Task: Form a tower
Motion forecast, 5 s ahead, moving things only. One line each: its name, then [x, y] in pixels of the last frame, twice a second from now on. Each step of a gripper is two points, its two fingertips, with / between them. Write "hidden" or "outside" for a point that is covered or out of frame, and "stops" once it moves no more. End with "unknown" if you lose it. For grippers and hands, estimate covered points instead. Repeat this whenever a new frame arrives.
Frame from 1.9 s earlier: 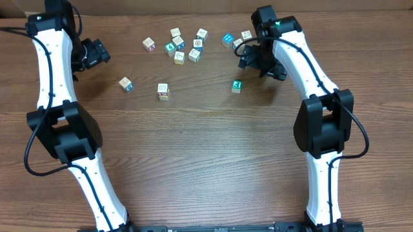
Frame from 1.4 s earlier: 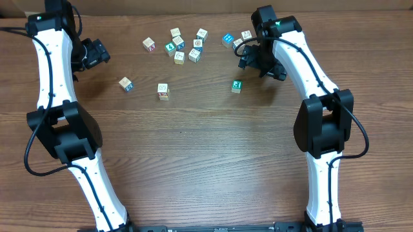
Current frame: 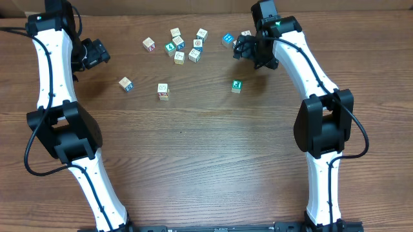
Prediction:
white wooden letter block: [238, 45] [238, 45] [238, 45] [238, 45] [238, 45] [238, 45] hidden hidden [242, 59] hidden hidden
robot's right gripper: [238, 55]/[262, 62] [248, 20]/[248, 20] outside outside [244, 6]/[250, 7] [245, 20]/[245, 20] [241, 27]/[241, 27] [237, 39]/[237, 39] [240, 50]/[240, 50] [231, 41]/[254, 41] [234, 52]/[252, 47]

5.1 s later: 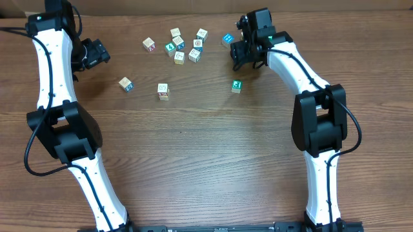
white wooden letter block: hidden hidden hidden hidden [221, 85] [219, 95] hidden hidden hidden hidden [214, 108]
robot's right gripper: [233, 54]/[251, 49] [237, 58]/[248, 54] [241, 58]/[247, 55] [225, 54]/[231, 52] [220, 80]/[226, 79] [216, 99]/[222, 98] [208, 108]/[215, 107] [209, 109]/[220, 107] [202, 108]/[227, 105] [202, 106]/[230, 102] [203, 108]/[231, 104]

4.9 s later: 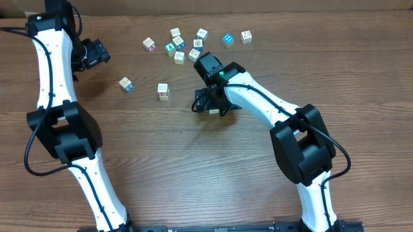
robot's right gripper: [203, 108]/[231, 104] [203, 108]/[231, 104] [203, 108]/[231, 104] [205, 108]/[230, 106] [207, 110]/[230, 107] [208, 108]/[226, 106] [209, 104]/[221, 103] stops

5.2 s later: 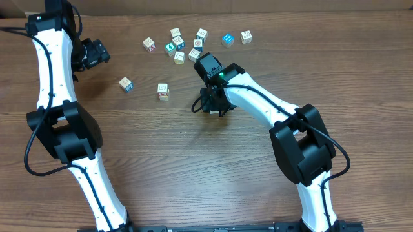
robot's right gripper: [209, 107]/[222, 105] [210, 107]/[221, 106] [210, 107]/[220, 106] [209, 107]/[221, 106] [211, 107]/[220, 106] [212, 107]/[219, 106] [211, 107]/[220, 106] [213, 107]/[218, 106] [213, 104]/[218, 104] [186, 49]/[192, 49] [163, 58]/[169, 57]

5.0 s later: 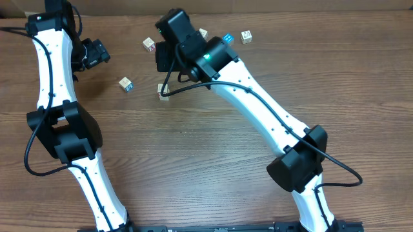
robot's right gripper: [163, 58]/[169, 57] [158, 70]/[163, 69] [157, 80]/[162, 80] [161, 82]/[167, 82] [161, 83]/[167, 83] stops

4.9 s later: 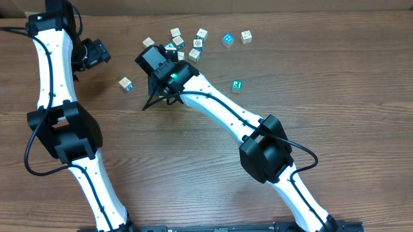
robot's left gripper: [79, 79]/[106, 63] [79, 79]/[106, 63] [79, 79]/[106, 63] [79, 79]/[106, 63] [79, 79]/[106, 63] [79, 79]/[106, 63] [80, 75]/[105, 58] [101, 73]/[112, 64] [125, 69]/[149, 62] [140, 74]/[170, 72] [150, 83]/[178, 82]
robot's right gripper: [159, 85]/[169, 85] [156, 78]/[170, 78] [205, 66]/[220, 69] [290, 64]/[315, 78] [319, 65]/[342, 83] [321, 55]/[343, 74] stops

